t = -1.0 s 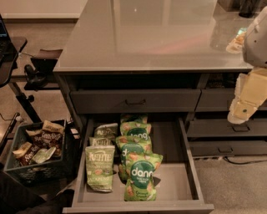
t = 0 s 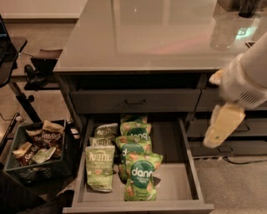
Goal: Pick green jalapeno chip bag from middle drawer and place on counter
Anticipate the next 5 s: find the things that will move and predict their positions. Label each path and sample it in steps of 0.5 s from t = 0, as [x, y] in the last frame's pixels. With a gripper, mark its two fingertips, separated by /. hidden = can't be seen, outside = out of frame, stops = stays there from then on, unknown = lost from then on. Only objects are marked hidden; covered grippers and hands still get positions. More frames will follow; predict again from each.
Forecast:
robot gripper: [209, 145]/[211, 80] [189, 157]/[193, 99] [179, 157]/[185, 101] [161, 161]/[169, 111] [145, 161]/[152, 117] [133, 158]/[139, 117] [122, 157]/[128, 115] [116, 157]/[122, 116] [110, 158]/[115, 118] [106, 159]/[111, 121] [105, 160]/[110, 125]

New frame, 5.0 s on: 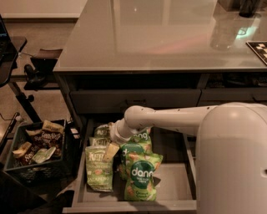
robot gripper: [105, 160]/[110, 125] [104, 162]/[110, 130] [104, 163]/[111, 135] [103, 164]/[110, 137] [103, 164]/[109, 139] [102, 164]/[108, 140] [101, 164]/[107, 143] [100, 165]/[105, 146] [99, 161]/[103, 150] [100, 159]/[102, 152] [101, 159]/[103, 153]

